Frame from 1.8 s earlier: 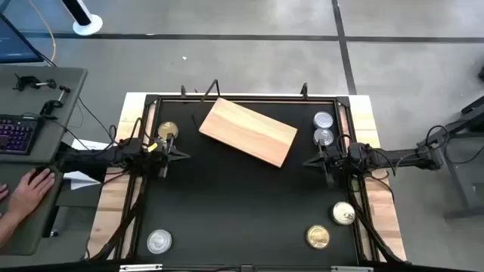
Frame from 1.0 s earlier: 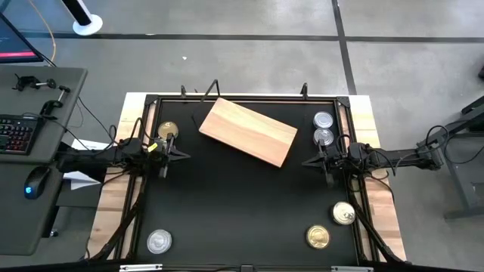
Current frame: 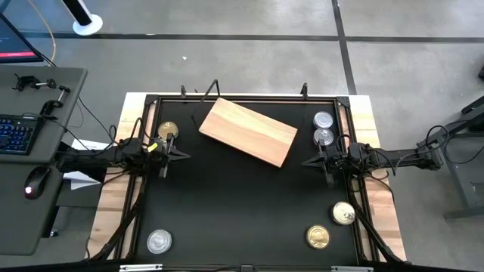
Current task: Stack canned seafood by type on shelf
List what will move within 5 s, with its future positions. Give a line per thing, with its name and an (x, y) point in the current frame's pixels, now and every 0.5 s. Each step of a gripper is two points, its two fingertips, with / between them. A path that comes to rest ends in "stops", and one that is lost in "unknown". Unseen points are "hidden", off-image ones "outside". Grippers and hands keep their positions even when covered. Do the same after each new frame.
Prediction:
left gripper: (191, 156)/(191, 157) (191, 156)/(191, 157) (191, 156)/(191, 157) (191, 156)/(191, 157) (191, 156)/(191, 157) (191, 156)/(191, 157) (191, 155)/(191, 157) (191, 152)/(191, 154) (189, 146)/(189, 148) stops
right gripper: (301, 163)/(301, 165) (301, 163)/(301, 165) (301, 158)/(301, 159) (311, 142)/(311, 144) (325, 123)/(324, 130) (327, 120)/(323, 135) (323, 125)/(318, 142) (321, 127)/(316, 144) stops

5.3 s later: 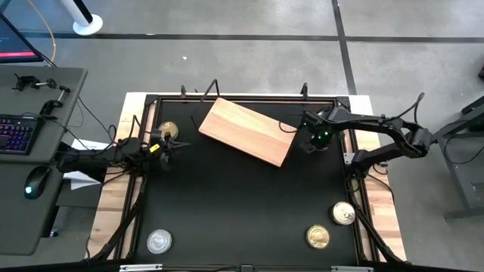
wooden shelf: (247, 132) (247, 132) (247, 132) (247, 132) (242, 132) (229, 132) (226, 131) (229, 129) (233, 125) stops
silver can with red label: (324, 138) (321, 141) (317, 157) (303, 178) (279, 188) (256, 181) (251, 179) stops
left gripper: (190, 143)/(190, 144) (190, 142)/(190, 144) (190, 142)/(190, 144) (192, 143)/(192, 145) (204, 150)/(204, 151) (227, 161)/(227, 162) (233, 166)/(233, 168) (243, 153)/(243, 155) (252, 152)/(252, 154) (244, 169)/(244, 171) (243, 175)/(243, 177)
right gripper: (324, 128)/(317, 148) (324, 131)/(318, 150) (318, 147)/(315, 167) (301, 168)/(304, 187) (277, 178)/(283, 198) (259, 168)/(263, 194) (273, 168)/(276, 192) (277, 171)/(280, 179) (270, 172)/(273, 179) (258, 177)/(261, 190) (250, 176)/(254, 193)

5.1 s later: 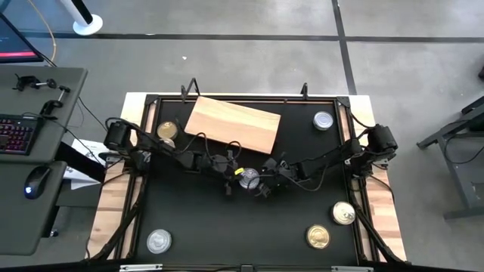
silver can with red label: (250, 179) (246, 183) (243, 186) (241, 187) (241, 187) (241, 187) (241, 183) (233, 159) (233, 141) (236, 129) (242, 130)
left gripper: (244, 175)/(244, 178) (240, 173)/(240, 176) (236, 172)/(236, 174) (223, 170)/(223, 173) (212, 173)/(212, 175) (210, 176)/(210, 178) (210, 176)/(210, 178) (214, 171)/(214, 173) (214, 165)/(214, 167) (212, 161)/(212, 162) (210, 161)/(210, 162)
right gripper: (249, 175)/(253, 193) (246, 175)/(250, 191) (244, 175)/(248, 190) (238, 179)/(246, 187) (233, 183)/(249, 185) (232, 187)/(251, 187) (235, 185)/(247, 185) (229, 158)/(238, 162) (230, 139)/(237, 145) (233, 126)/(239, 134) (240, 127)/(245, 134)

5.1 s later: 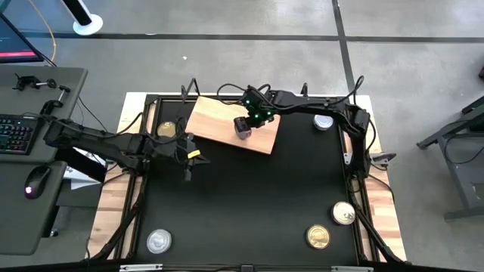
silver can with red label: (244, 130) (246, 128) (245, 129) (245, 130) (250, 131) (259, 132) (263, 133) stops
left gripper: (210, 161)/(210, 162) (209, 162)/(209, 163) (209, 162)/(209, 163) (210, 160)/(210, 162) (210, 158)/(210, 159) (206, 155)/(204, 159) (195, 151)/(190, 162) (184, 147)/(175, 165) (178, 145)/(172, 164) (178, 146)/(174, 165) (203, 156)/(197, 175)
right gripper: (241, 127)/(246, 134) (243, 126)/(248, 134) (240, 124)/(245, 132) (236, 124)/(240, 131) (238, 127)/(241, 131) (247, 129)/(249, 132) (248, 127)/(250, 131) (249, 125)/(251, 129) (270, 133)/(272, 139) (286, 141)/(288, 150) (284, 149)/(287, 164)

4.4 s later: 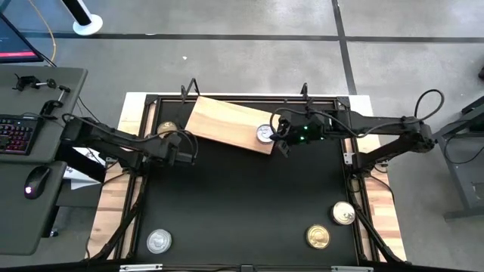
pale gold can with blue label: hidden hidden hidden (237, 182) (248, 189) (249, 190) (248, 190) (245, 192) (242, 193) stops
left gripper: (173, 144)/(169, 163) (198, 154)/(192, 173) (223, 164)/(215, 183) (237, 170)/(229, 192) (236, 171)/(231, 198) (240, 183)/(238, 191) (240, 188)/(239, 191) (238, 191)/(237, 194) (226, 187)/(225, 189) (207, 188)/(206, 191) (204, 189)/(203, 191)
right gripper: (287, 139)/(288, 147) (285, 147)/(288, 161) (283, 155)/(287, 175) (278, 169)/(283, 188) (271, 190)/(273, 198) (259, 191)/(262, 201) (248, 189)/(253, 204) (245, 186)/(250, 202) (244, 184)/(251, 194) (236, 186)/(251, 193) (233, 190)/(250, 196)

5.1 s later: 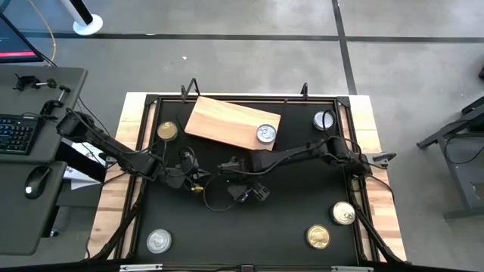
left gripper: (204, 189)/(203, 191) (204, 189)/(203, 191) (204, 175)/(203, 177) (204, 161)/(203, 162) (203, 147)/(203, 148) stops
right gripper: (233, 190)/(250, 196) (235, 192)/(247, 196) (239, 171)/(247, 177) (242, 150)/(247, 157) (246, 128)/(247, 137) (247, 130)/(248, 138) (249, 131)/(249, 140) (249, 131)/(250, 140) (250, 129)/(250, 139) stops

